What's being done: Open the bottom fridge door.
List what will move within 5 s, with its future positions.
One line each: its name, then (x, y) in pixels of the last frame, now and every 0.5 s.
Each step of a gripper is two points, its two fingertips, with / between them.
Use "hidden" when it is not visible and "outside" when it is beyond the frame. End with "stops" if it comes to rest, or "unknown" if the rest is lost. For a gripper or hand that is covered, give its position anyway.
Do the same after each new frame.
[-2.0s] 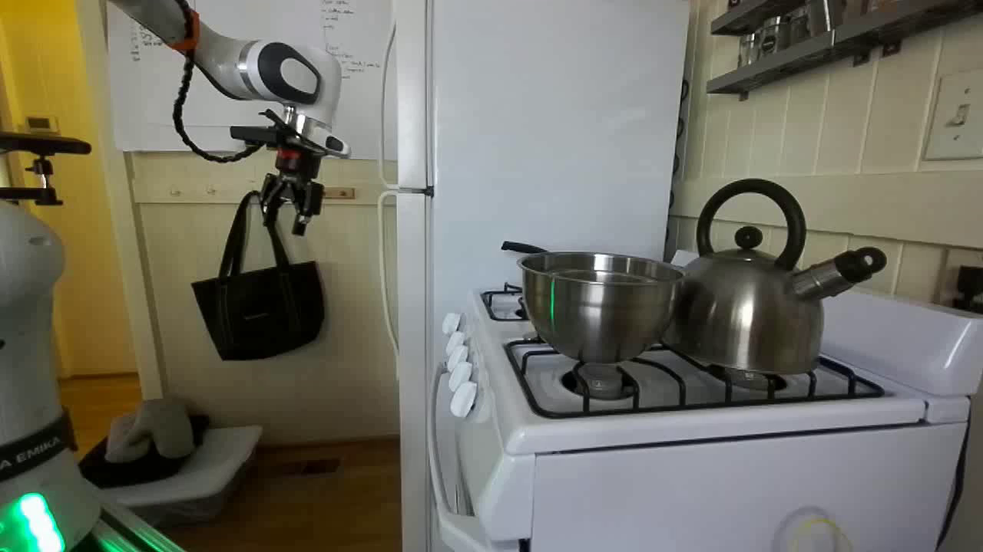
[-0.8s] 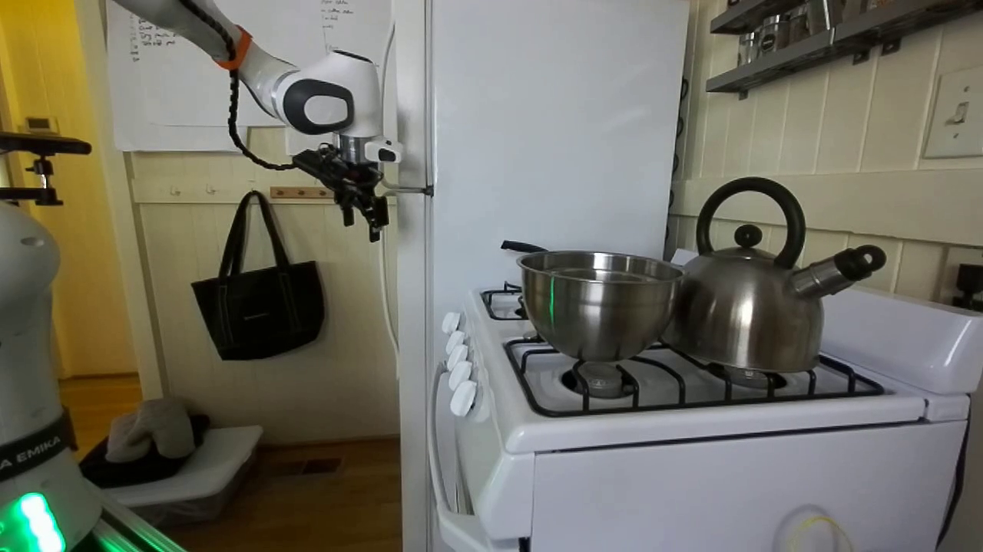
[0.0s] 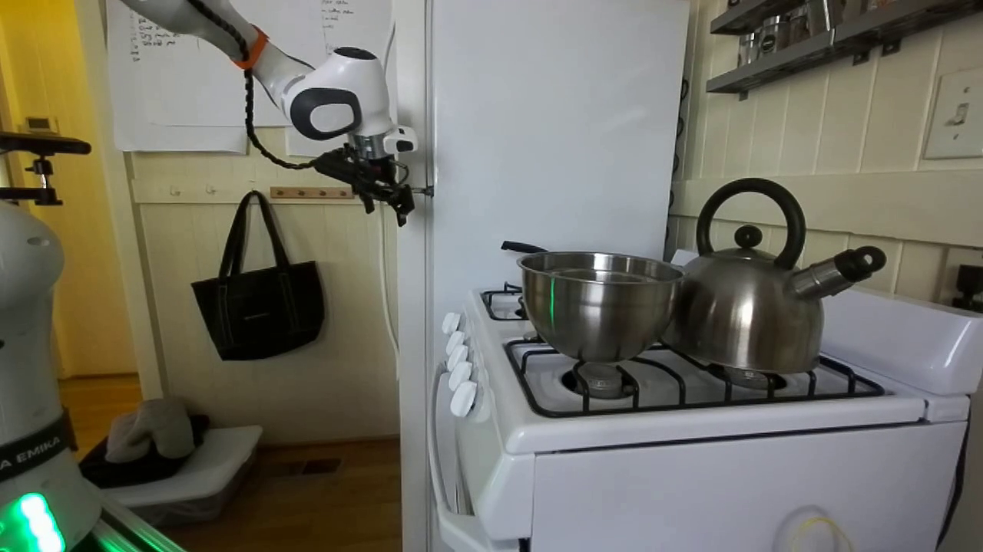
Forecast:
gripper: (402, 224)/(372, 212) (414, 199)/(381, 186) (422, 202)/(388, 189) (434, 207)/(405, 200) (428, 212)/(410, 207) (422, 211)/(416, 209) (415, 218)/(414, 218) (419, 226)/(419, 226) (421, 224)/(421, 224) (422, 228)/(421, 228) (409, 228)/(408, 228)

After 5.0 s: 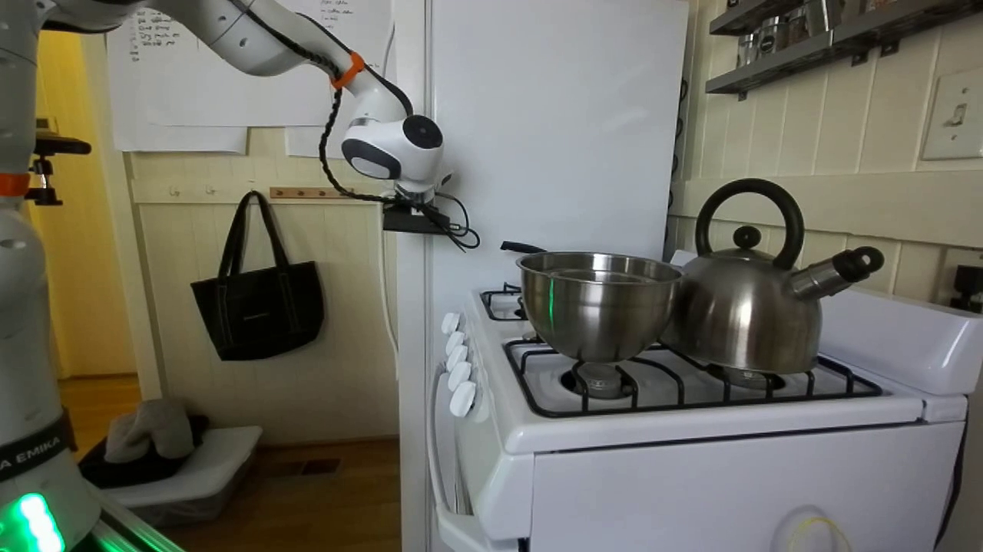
gripper: (409, 228)/(408, 228) (418, 237)/(418, 237) (427, 238)/(426, 238) (425, 239)/(425, 239) (423, 239)/(423, 239) (419, 239)/(419, 239) (412, 240)/(412, 240) (406, 241)/(406, 241) (398, 251)/(398, 251) (430, 259)/(430, 259) (415, 248)/(415, 248)

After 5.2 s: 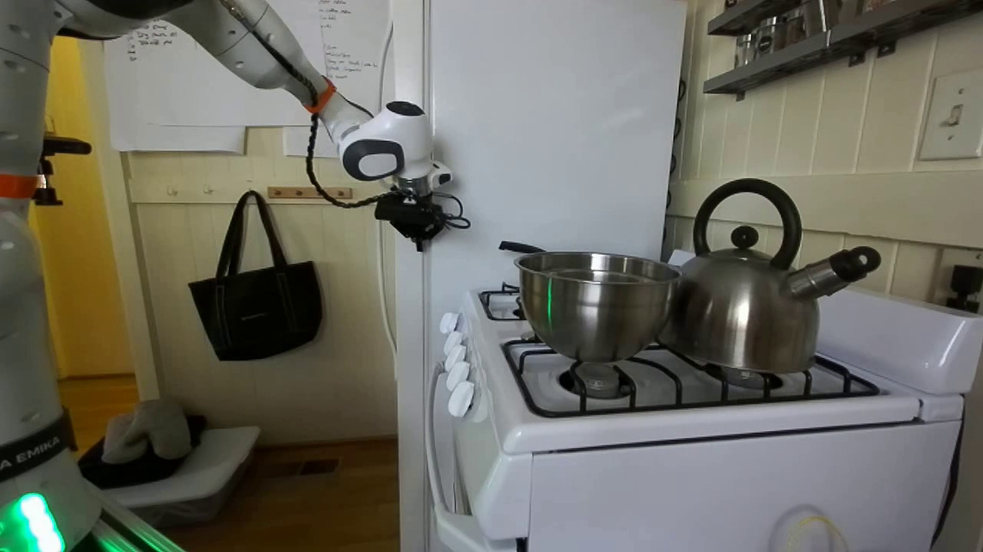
white lower fridge door: (410, 368) (410, 368) (410, 368) (410, 368) (410, 368) (410, 368) (405, 368) (398, 368) (371, 365) (357, 362) (359, 363)
gripper: (421, 248)/(421, 248) (419, 243)/(418, 243) (425, 239)/(424, 239) (425, 234)/(425, 234) (425, 235)/(425, 235) (424, 235)/(424, 235) (423, 235)/(423, 235) (404, 235)/(403, 235) (340, 233)/(340, 233) (304, 218)/(304, 218) (338, 224)/(338, 224)

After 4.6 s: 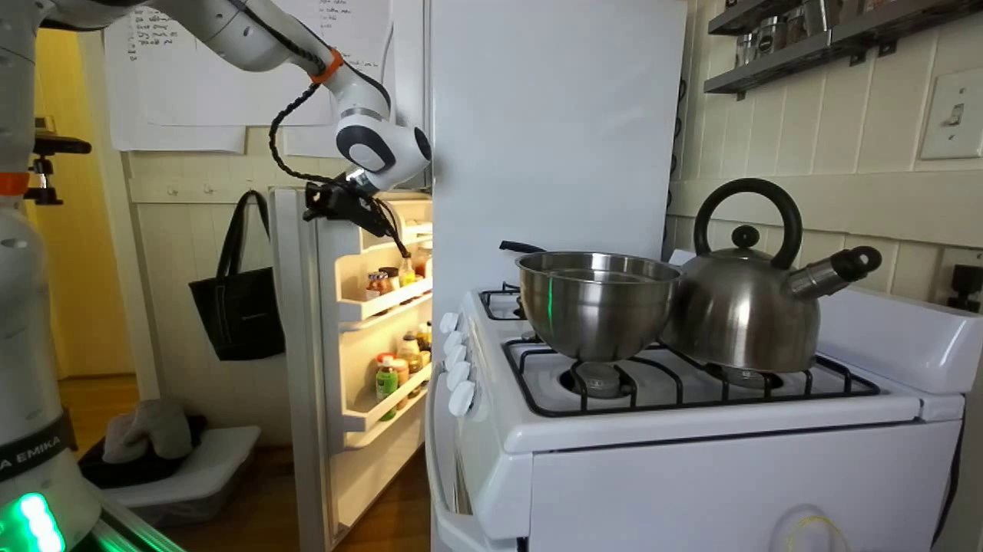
white lower fridge door: (355, 362) (361, 363) (371, 365) (380, 366) (369, 365) (360, 363) (366, 364) (379, 366) (371, 365) (365, 363) (362, 363)
gripper: (306, 218)/(306, 218) (345, 225)/(345, 224) (382, 226)/(382, 226) (377, 232)/(376, 231) (337, 216)/(337, 216) (337, 215)/(337, 215) (375, 224)/(374, 224) (388, 228)/(387, 228) (367, 230)/(367, 230) (325, 195)/(324, 195) (339, 211)/(339, 211)

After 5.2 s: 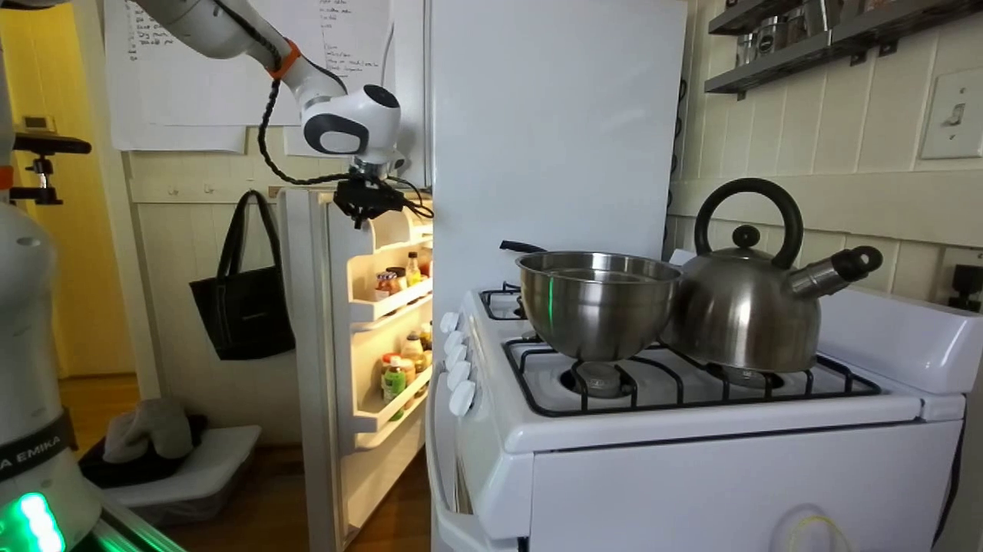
gripper: (357, 226)/(357, 226) (379, 256)/(379, 256) (372, 267)/(371, 267) (321, 240)/(320, 240) (340, 246)/(340, 246) (370, 240)/(370, 240) (373, 239)/(373, 239) (348, 213)/(348, 213) (328, 230)/(327, 230) (356, 263)/(355, 263) (309, 277)/(309, 276)

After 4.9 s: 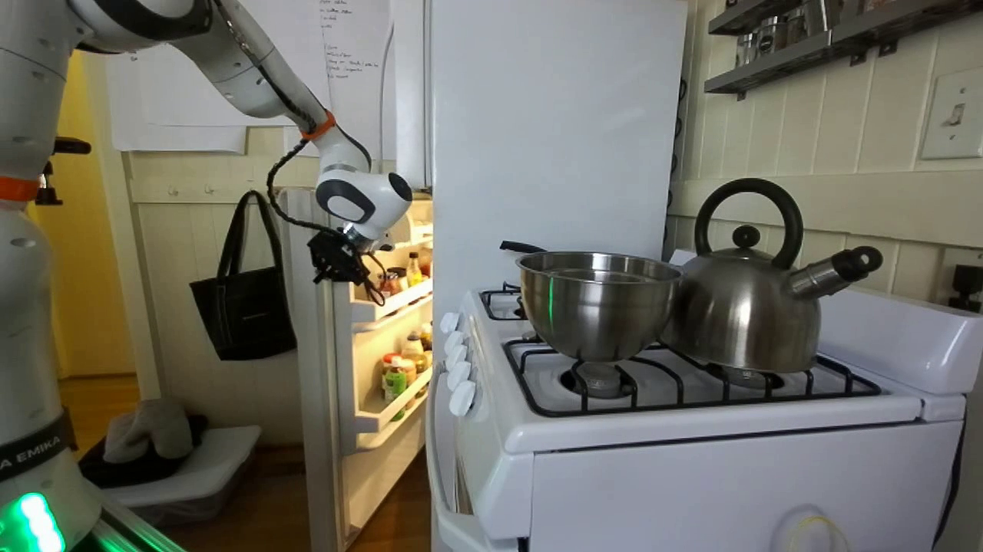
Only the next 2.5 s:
white lower fridge door: (361, 363) (382, 367) (400, 368) (410, 368) stops
gripper: (318, 281)/(318, 280) (305, 265)/(305, 265) (361, 266)/(361, 266) (365, 242)/(364, 242) (358, 211)/(355, 210) unknown

